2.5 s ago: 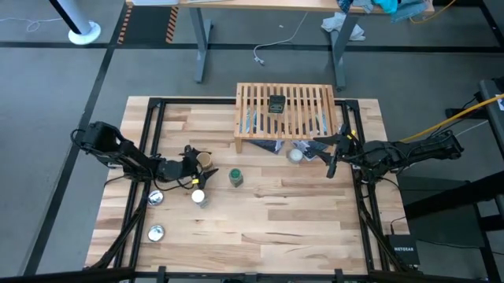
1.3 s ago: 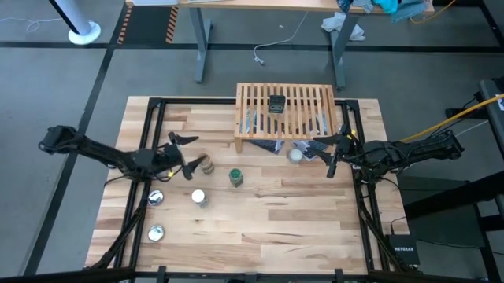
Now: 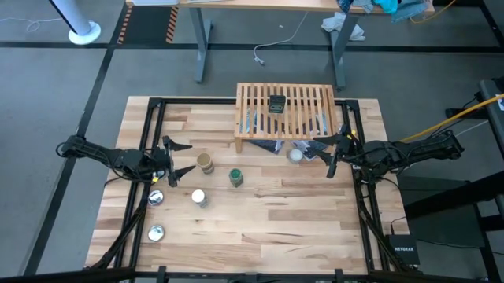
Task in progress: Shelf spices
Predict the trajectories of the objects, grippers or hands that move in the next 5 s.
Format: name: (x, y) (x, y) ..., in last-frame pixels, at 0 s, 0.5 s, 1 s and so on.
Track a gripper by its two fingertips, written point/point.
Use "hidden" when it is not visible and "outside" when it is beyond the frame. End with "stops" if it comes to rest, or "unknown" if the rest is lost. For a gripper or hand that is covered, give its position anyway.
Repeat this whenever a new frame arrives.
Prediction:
dark green spice tin: (276, 104) (276, 104) (276, 104) (276, 104) (276, 104) (276, 104) (276, 104) (277, 104) (277, 103) (274, 108) (269, 124)
robot's right gripper: (310, 149)/(313, 139) (310, 138)/(315, 129) (297, 112)/(303, 104) (288, 106)/(291, 98) (285, 108)/(290, 94) (284, 112)/(286, 94) (278, 111)/(281, 93) (275, 109)/(277, 94) (274, 107)/(275, 101) (270, 111)/(271, 106) (266, 130)/(266, 124)

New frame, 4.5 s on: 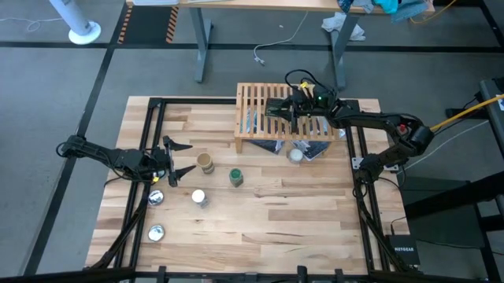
dark green spice tin: (274, 108) (269, 124) (262, 165) (266, 170) (270, 176) (266, 181) (259, 185) (256, 188) stops
robot's right gripper: (270, 111)/(271, 106) (266, 130)/(266, 124) (259, 168)/(260, 161) (251, 185)/(252, 179) (270, 178)/(271, 172) (259, 187)/(260, 182) (254, 191)/(256, 185) (254, 195)/(256, 185) (256, 196)/(259, 179) (258, 190)/(262, 173) (263, 178)/(267, 160)

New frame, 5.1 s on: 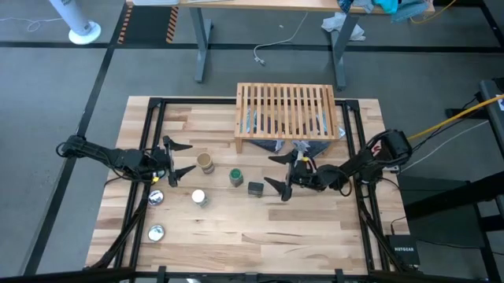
robot's right gripper: (264, 177)/(268, 158) (271, 164)/(277, 144) (255, 161)/(260, 141) (238, 159)/(247, 142) (231, 173)/(239, 154) (231, 179)/(240, 162) (230, 184)/(240, 167) (227, 185)/(237, 169) (227, 182)/(236, 167) (228, 177)/(234, 169) (228, 177)/(234, 169)

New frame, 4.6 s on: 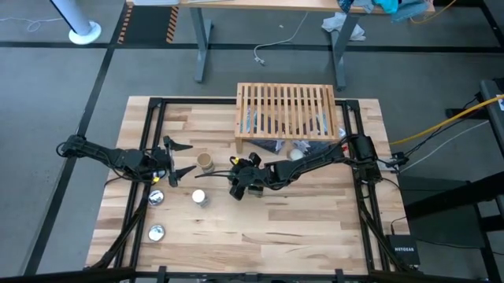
green-lidded spice jar: (236, 178) hidden hidden hidden hidden (275, 104) (294, 106) (313, 108) (319, 101) stops
robot's right gripper: (228, 178)/(234, 169) (227, 177)/(233, 169) (221, 170)/(225, 160) (225, 144)/(229, 132) (249, 115)/(253, 104) (272, 101)/(276, 91) (292, 101)/(296, 91) (307, 107)/(313, 98) (314, 101)/(319, 92) (313, 104)/(317, 96) (311, 103)/(314, 94)

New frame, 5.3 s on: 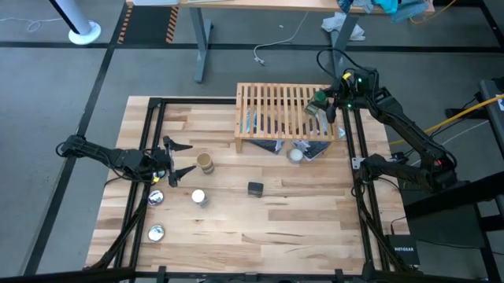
robot's right gripper: (311, 103)/(314, 94) (311, 103)/(314, 94) (310, 107)/(315, 93) (309, 104)/(315, 87) (313, 93)/(317, 77) (294, 98)/(302, 77) (252, 134)/(258, 110) (231, 163)/(234, 139) (226, 171)/(227, 148) stops

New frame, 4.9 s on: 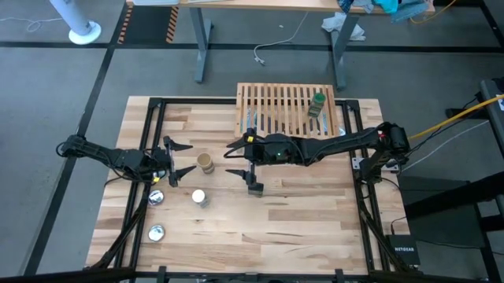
tan-lidded spice jar: (206, 164) (206, 164) (206, 164) (206, 164) (206, 164) (206, 164) (206, 164) (206, 162) (206, 160) (207, 158) (214, 152)
robot's left gripper: (193, 148)/(196, 166) (193, 149)/(195, 162) (192, 146)/(195, 161) (192, 145)/(196, 161) (196, 150)/(201, 166) (197, 158)/(203, 172) (200, 158)/(206, 172) (204, 154)/(210, 167) (206, 155)/(211, 165) (208, 153)/(212, 164) (216, 146)/(219, 159)
robot's right gripper: (225, 170)/(227, 146) (225, 169)/(227, 146) (225, 169)/(227, 146) (225, 169)/(227, 146) (229, 177)/(229, 154) (229, 177)/(229, 154) (229, 177)/(229, 154) (229, 177)/(229, 154) (229, 177)/(229, 154) (229, 177)/(229, 154) (238, 170)/(237, 146)

